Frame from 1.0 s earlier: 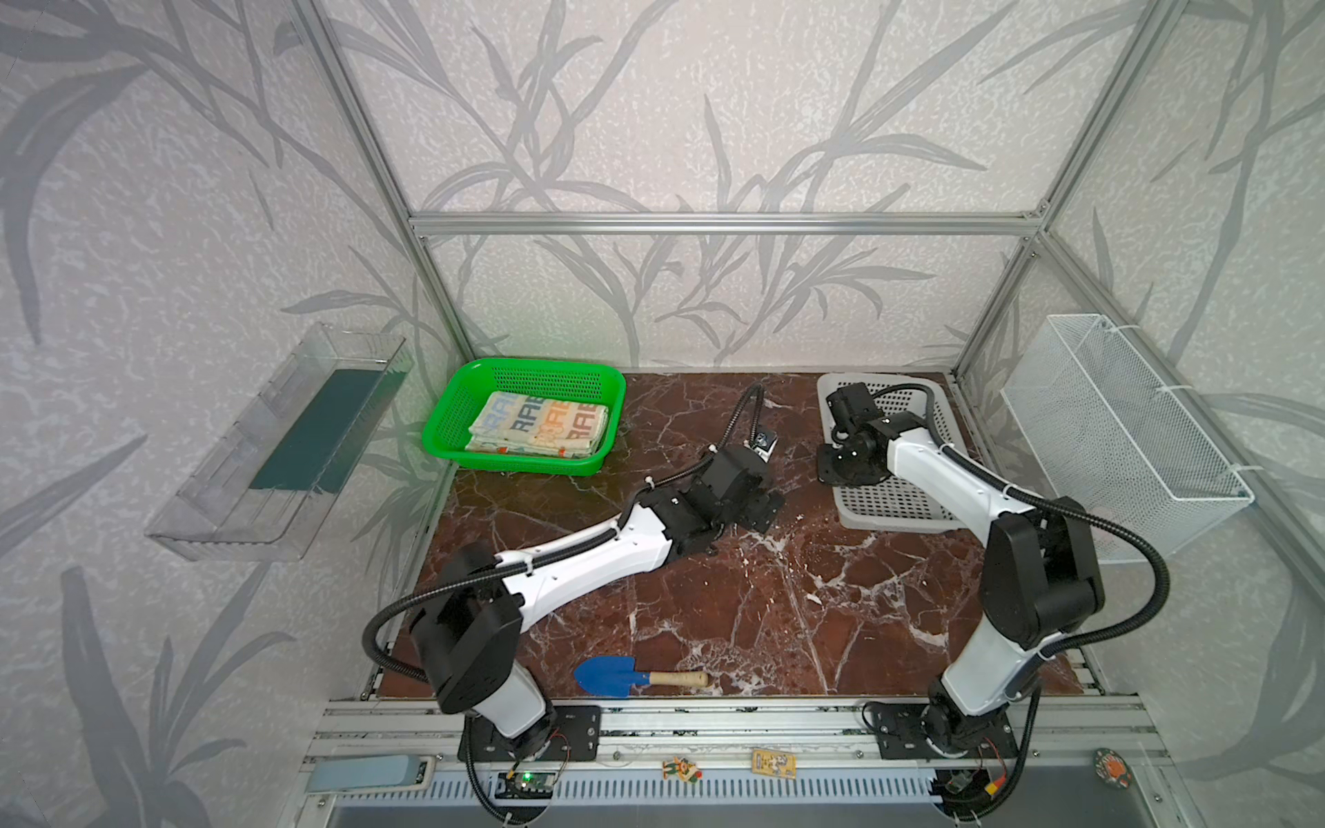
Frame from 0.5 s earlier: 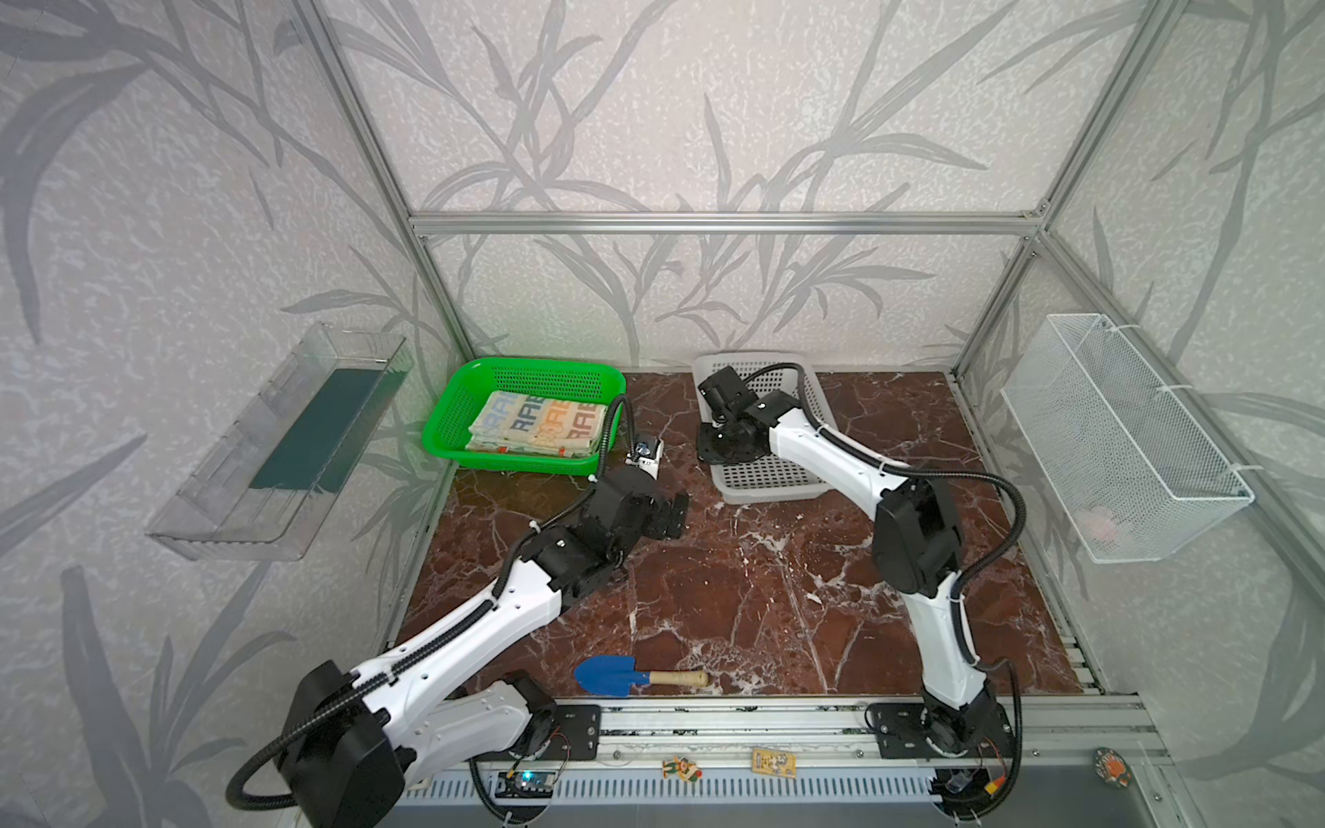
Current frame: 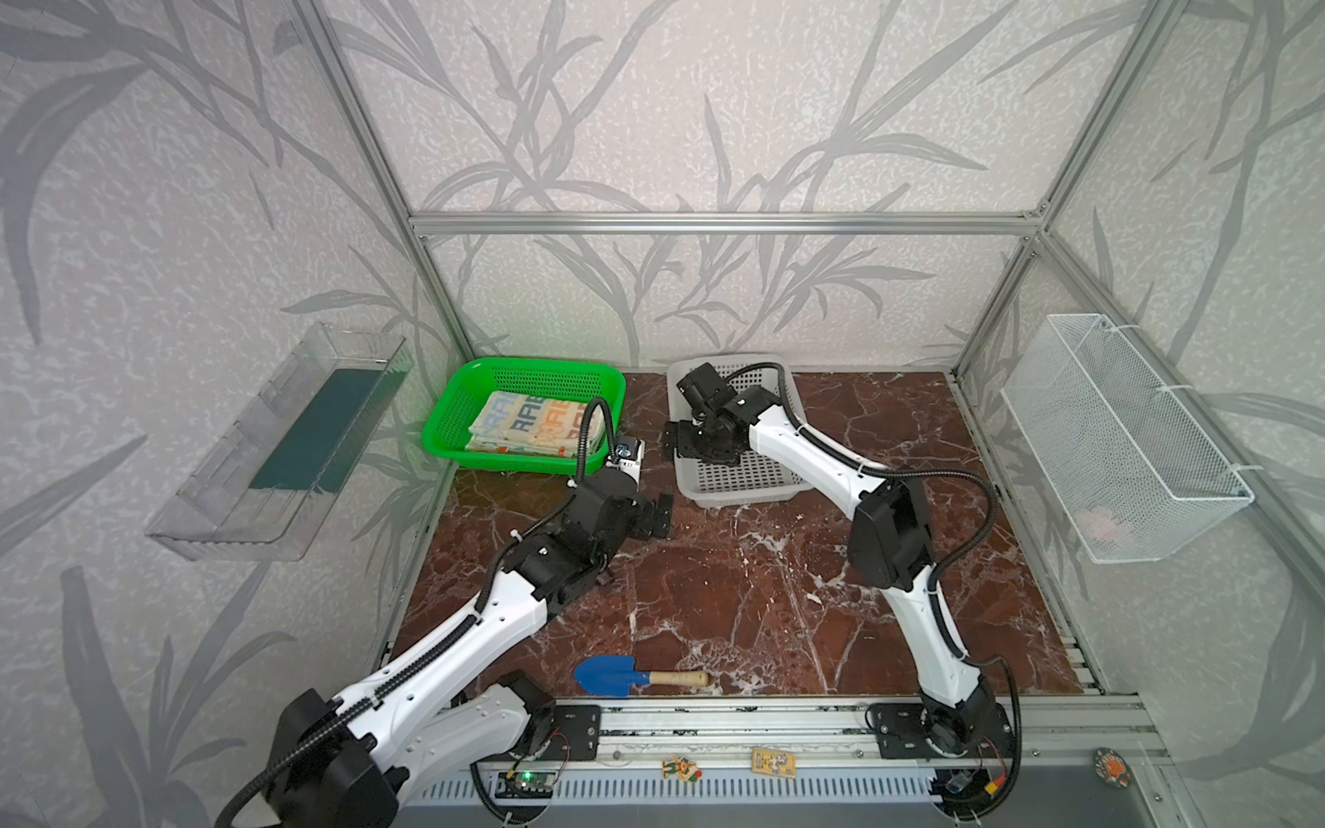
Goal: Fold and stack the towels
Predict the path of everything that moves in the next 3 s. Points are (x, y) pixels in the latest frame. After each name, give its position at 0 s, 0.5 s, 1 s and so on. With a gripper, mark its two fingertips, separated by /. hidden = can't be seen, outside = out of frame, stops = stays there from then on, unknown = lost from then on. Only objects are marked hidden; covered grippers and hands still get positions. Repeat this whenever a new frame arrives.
robot's left gripper: (612, 479)/(667, 491) (502, 482)/(558, 465) (474, 526)/(520, 497) (509, 486)/(556, 473) (525, 486)/(574, 480) stops
robot's right gripper: (664, 450)/(711, 455) (827, 416)/(881, 425) (875, 477)/(930, 477) (859, 487)/(911, 486) stops

